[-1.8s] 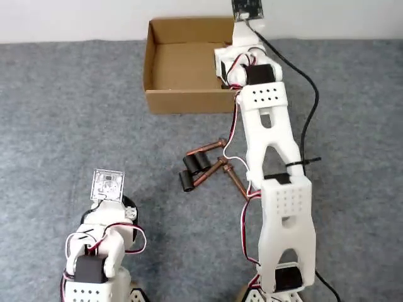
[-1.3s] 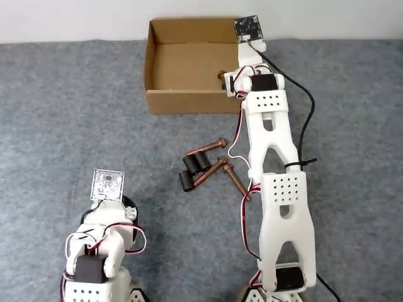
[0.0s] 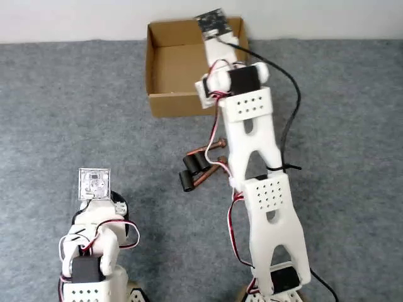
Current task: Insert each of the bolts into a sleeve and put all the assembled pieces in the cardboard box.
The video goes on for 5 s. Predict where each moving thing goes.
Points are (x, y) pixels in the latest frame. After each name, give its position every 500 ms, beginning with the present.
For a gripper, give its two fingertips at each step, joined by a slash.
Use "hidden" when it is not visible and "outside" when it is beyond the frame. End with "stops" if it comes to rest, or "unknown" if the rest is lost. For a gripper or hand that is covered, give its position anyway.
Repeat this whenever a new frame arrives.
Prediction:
black sleeve: (202, 161) (202, 161) (202, 161) (202, 161) (201, 162) hidden hidden hidden (288, 199) (291, 200) (291, 200)
black sleeve: (186, 181) (186, 181) (186, 181) (185, 181) (183, 182) (180, 184) stops
left gripper: (107, 194)/(113, 194) (107, 194)/(113, 194) (107, 194)/(113, 194) (107, 194)/(113, 194) (107, 194)/(113, 194) (107, 194)/(113, 194) (107, 194)/(113, 194) (106, 189)/(113, 188) (108, 179)/(115, 179) (151, 169)/(159, 171) (189, 162)/(198, 168)
right gripper: (205, 90)/(225, 84) (201, 118)/(219, 112) (196, 147)/(214, 140) (193, 165)/(210, 158) (195, 163)/(209, 158) (201, 156)/(215, 152) (227, 163)/(240, 160) (266, 187)/(281, 189) (279, 201)/(294, 206) (282, 202)/(298, 208) (282, 202)/(297, 209)

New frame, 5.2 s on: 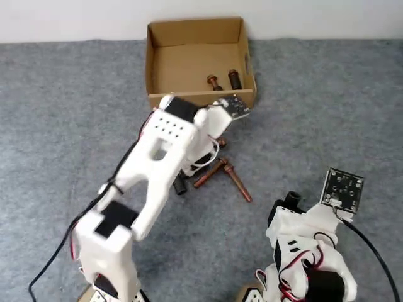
black sleeve: (291, 201) (291, 201) (291, 201) (291, 201) (291, 201) (291, 201) (284, 201) (257, 203) (232, 203) (215, 201) (205, 199)
copper bolt: (211, 172) (211, 172) (211, 172) (212, 172) hidden (210, 165) (195, 162) (173, 166) (169, 172) (178, 175) (186, 177)
left gripper: (196, 161)/(205, 169) (208, 159)/(219, 169) (211, 160)/(222, 170) (215, 161)/(224, 171) (223, 156)/(230, 162) (215, 151)/(223, 156) (196, 150)/(206, 155) (169, 155)/(182, 159) (159, 160)/(174, 161) (164, 162)/(180, 162) (168, 164)/(185, 162)
right gripper: (281, 202)/(297, 209) (281, 202)/(297, 209) (281, 202)/(297, 209) (281, 202)/(297, 209) (281, 202)/(297, 209) (281, 202)/(297, 209) (274, 203)/(290, 209) (248, 208)/(264, 207) (225, 209)/(240, 203) (209, 207)/(223, 197) (200, 206)/(213, 194)

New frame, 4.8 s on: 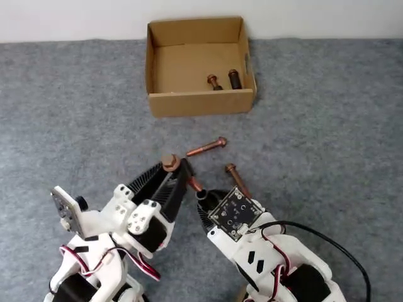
black sleeve: (205, 199) (205, 199) (205, 200) (204, 201) (210, 200) (242, 193) (268, 188) hidden hidden hidden hidden
copper bolt: (184, 176) (188, 179) (194, 186) (200, 193) (210, 197) (243, 190) (266, 174) (253, 120) (240, 66) (222, 67) (210, 77)
left gripper: (166, 163)/(184, 162) (171, 165)/(187, 163) (178, 174)/(196, 177) (186, 182)/(205, 191) (185, 188)/(205, 201) (154, 188)/(166, 194) (128, 188)/(135, 189) (128, 193)/(135, 194) (128, 197)/(135, 198) (126, 197)/(132, 198) (121, 195)/(127, 195)
right gripper: (200, 206)/(213, 194) (200, 206)/(213, 194) (200, 206)/(213, 193) (200, 207)/(213, 192) (205, 205)/(219, 191) (235, 195)/(251, 189) (256, 176)/(274, 177) (245, 124)/(261, 123) (234, 71)/(248, 69) (217, 73)/(231, 70) (206, 84)/(223, 80)

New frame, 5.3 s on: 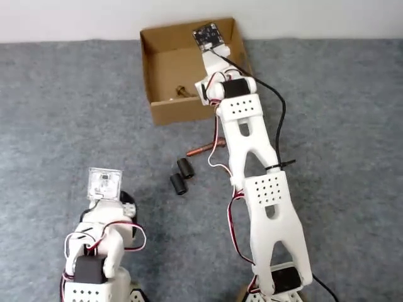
black sleeve: (185, 168) (185, 168) (185, 168) (185, 168) (185, 168) hidden hidden hidden (284, 202) stops
left gripper: (117, 193)/(123, 194) (113, 191)/(120, 191) (110, 191)/(116, 190) (105, 190)/(112, 190) (102, 189)/(108, 189) (102, 189)/(109, 188) (103, 188)/(109, 187) (103, 187)/(110, 187) (98, 174)/(105, 173) (127, 160)/(134, 162) (170, 144)/(178, 149)
right gripper: (205, 86)/(227, 80) (200, 90)/(221, 82) (192, 115)/(212, 108) (184, 145)/(202, 139) (182, 169)/(198, 163) (205, 167)/(220, 162) (228, 164)/(242, 161) (261, 168)/(275, 167) (276, 196)/(290, 199) (273, 204)/(289, 207) (273, 204)/(289, 207)

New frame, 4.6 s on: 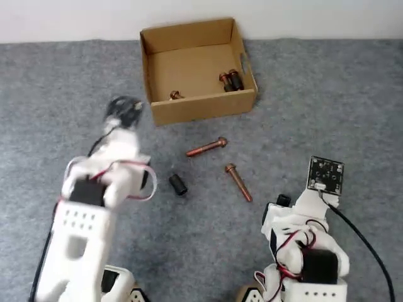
black sleeve: (282, 203) (283, 202) (282, 203) (282, 203) (282, 203) (282, 203) (282, 203) (279, 200) (266, 196) (250, 200) (228, 207)
copper bolt: (207, 147) (207, 147) (207, 147) hidden hidden hidden hidden (199, 154) (185, 150) (171, 160) (162, 167)
left gripper: (135, 158)/(142, 160) (178, 141)/(187, 147) (200, 136)/(210, 144) (207, 140)/(217, 150) (210, 142)/(218, 151) (211, 143)/(217, 150) (211, 144)/(217, 150) (203, 142)/(210, 147) (186, 137)/(196, 141) (169, 153)/(179, 156) (155, 162)/(167, 163)
right gripper: (273, 204)/(289, 208) (273, 204)/(289, 207) (273, 204)/(289, 207) (273, 204)/(289, 208) (273, 204)/(289, 208) (273, 204)/(289, 208) (273, 204)/(289, 208) (270, 202)/(286, 205) (257, 199)/(274, 201) (241, 204)/(258, 203) (221, 214)/(237, 208)

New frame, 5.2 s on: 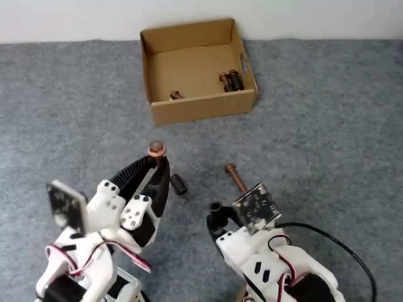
black sleeve: (218, 211) (202, 202) (198, 194) (198, 194) (198, 195) (198, 195) (200, 196) (200, 198) (198, 197) (196, 196) (200, 198)
copper bolt: (161, 165) (170, 169) (182, 173) (179, 168) (181, 171) (182, 174) (189, 185) (196, 194) (195, 196) (193, 196) (200, 198)
left gripper: (151, 160)/(164, 160) (158, 163)/(173, 163) (171, 166)/(184, 166) (168, 160)/(181, 159) (169, 165)/(183, 164) (170, 169)/(184, 168) (176, 181)/(191, 180) (182, 188)/(201, 191) (180, 188)/(206, 195) (177, 190)/(207, 196) (176, 185)/(201, 194)
right gripper: (211, 218)/(227, 210) (196, 209)/(209, 197) (191, 202)/(203, 189) (190, 202)/(203, 188) (190, 202)/(204, 189) (191, 203)/(204, 189) (192, 205)/(205, 189) stops

